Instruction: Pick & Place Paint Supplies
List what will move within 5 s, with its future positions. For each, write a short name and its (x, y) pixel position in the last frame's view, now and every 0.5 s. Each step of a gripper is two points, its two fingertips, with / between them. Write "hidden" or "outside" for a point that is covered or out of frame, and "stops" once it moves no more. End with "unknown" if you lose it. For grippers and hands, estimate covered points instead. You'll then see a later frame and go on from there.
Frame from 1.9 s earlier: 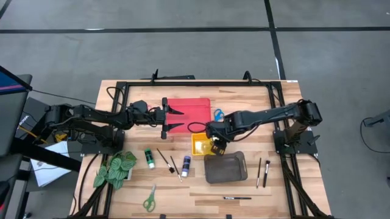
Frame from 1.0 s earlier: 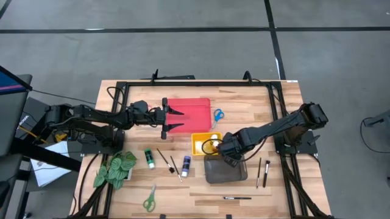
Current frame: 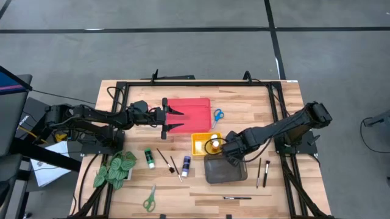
robot's left gripper: (184, 115)/(184, 124) (184, 115)/(184, 124) (184, 115)/(184, 124) (184, 115)/(184, 124) (184, 115)/(184, 124) (184, 115)/(184, 124) (184, 115)/(184, 124) (184, 115)/(184, 124) (184, 115)/(184, 124) (182, 107)/(183, 116) (180, 98)/(182, 107)
robot's right gripper: (238, 151)/(241, 147) (219, 157)/(219, 156) (209, 161)/(209, 161) (206, 160)/(206, 160) (207, 157)/(207, 157) (207, 156)/(207, 156) (207, 154)/(207, 154) (217, 146)/(218, 145) (245, 133)/(249, 130) (261, 139)/(268, 137) (270, 154)/(277, 154)

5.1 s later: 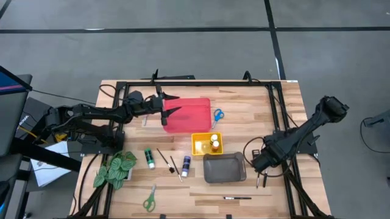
thick black paintbrush: (266, 174) (266, 174) (266, 174) (266, 173) (266, 168) hidden hidden (222, 101) (198, 104) (190, 113) (190, 112)
robot's left gripper: (180, 98)/(182, 107) (180, 96)/(181, 105) (180, 96)/(181, 105) (180, 96)/(181, 105) (179, 95)/(181, 104) (179, 95)/(181, 104) (179, 96)/(181, 105) (179, 96)/(181, 105) (179, 94)/(180, 103) (173, 87)/(177, 95) (172, 85)/(176, 93)
robot's right gripper: (269, 157)/(275, 156) (266, 161)/(272, 160) (265, 162)/(270, 161) (266, 161)/(267, 161) (265, 158)/(265, 158) (265, 141)/(265, 141) (250, 114)/(250, 114) (218, 97)/(218, 97) (193, 102)/(193, 102) (184, 110)/(184, 110) (184, 108)/(184, 108)

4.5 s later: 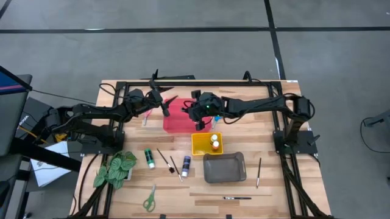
thick black paintbrush: (190, 113) (190, 112) (190, 112) (190, 111) (190, 111) (189, 114) (184, 120) stops
robot's right gripper: (184, 110)/(184, 110) (184, 108)/(184, 108) (184, 109)/(184, 109) (185, 107)/(185, 106) (186, 108)/(186, 106) (187, 109)/(187, 107) (187, 111)/(188, 103) (200, 115)/(201, 109) (218, 125)/(219, 120) (236, 120)/(239, 117) (243, 140)/(247, 139)

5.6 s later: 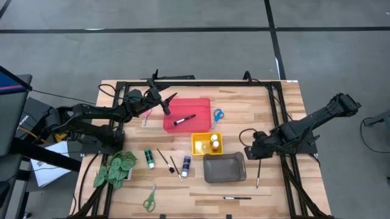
thin black paintbrush: (259, 173) hidden hidden (259, 173) (259, 173) (259, 173) (258, 173) (263, 166) (262, 151) (261, 135) (254, 120)
robot's right gripper: (253, 159)/(257, 159) (255, 176)/(259, 175) (253, 185)/(257, 185) (255, 188)/(259, 187) (256, 188)/(259, 187) (258, 188)/(258, 188) (259, 188)/(259, 188) (262, 182)/(262, 182) (264, 168)/(264, 168) (263, 149)/(263, 149) (255, 129)/(255, 129)

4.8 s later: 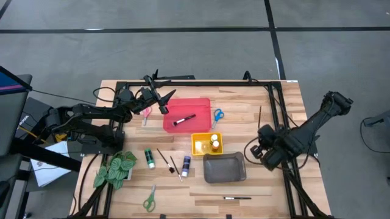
thin black paintbrush: (259, 125) (246, 115) (227, 112) (208, 113) (199, 119) (196, 123) (196, 123) (194, 118) (183, 111) (180, 108) (186, 107)
robot's left gripper: (172, 81)/(176, 89) (174, 84)/(178, 93) (179, 97)/(180, 106) (185, 108)/(185, 117) (192, 113)/(191, 122) (193, 114)/(193, 123) (193, 117)/(193, 119) (192, 115)/(192, 116) (180, 107)/(180, 107) (186, 109)/(186, 110) (189, 111)/(190, 111)
robot's right gripper: (258, 137)/(258, 137) (247, 120)/(247, 120) (229, 114)/(229, 114) (209, 114)/(209, 114) (200, 119)/(200, 119) (196, 122)/(196, 122) (197, 122)/(197, 122) (199, 119)/(199, 117) (218, 110)/(221, 104) (234, 103)/(238, 99) (237, 109)/(241, 105)

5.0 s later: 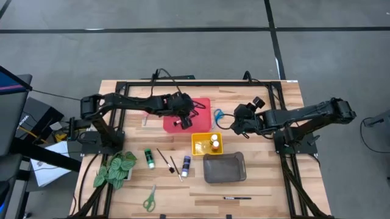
robot's left gripper: (189, 111)/(190, 111) (186, 116)/(186, 116) (185, 117)/(185, 117) (185, 116)/(186, 118) (185, 114)/(186, 119) (186, 112)/(187, 117) (178, 111)/(180, 116) (164, 97)/(167, 101) (148, 85)/(154, 88) (147, 101)/(150, 103) (148, 111)/(150, 113)

